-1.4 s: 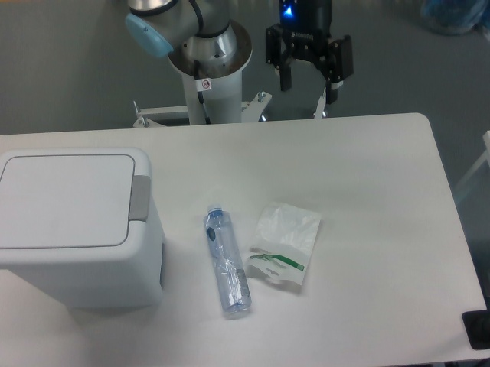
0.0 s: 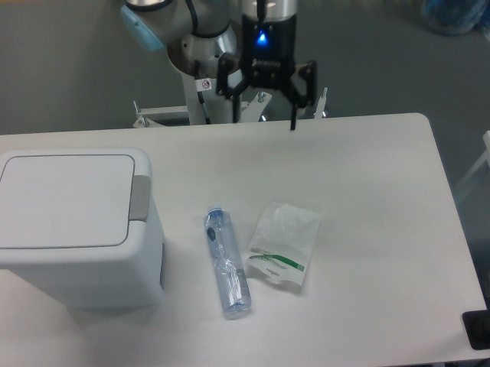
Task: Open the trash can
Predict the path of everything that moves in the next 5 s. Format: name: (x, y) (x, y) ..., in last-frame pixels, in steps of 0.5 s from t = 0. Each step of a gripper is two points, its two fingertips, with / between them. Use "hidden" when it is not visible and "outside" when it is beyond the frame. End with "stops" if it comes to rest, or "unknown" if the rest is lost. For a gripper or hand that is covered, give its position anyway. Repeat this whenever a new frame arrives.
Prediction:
white trash can lid: (64, 201) (64, 201) (64, 201) (64, 201) (64, 201) (64, 201) (64, 201) (64, 201) (44, 193) (4, 181) (4, 191)
gripper: (289, 126)/(237, 119) (252, 184)/(194, 185) (224, 208)/(164, 208) (208, 208)/(151, 207) (206, 207)/(149, 207) (205, 207)/(148, 206) (205, 207)/(148, 206) (205, 207)/(148, 206) (205, 207)/(149, 207) (205, 206)/(147, 205) (238, 194)/(176, 194)

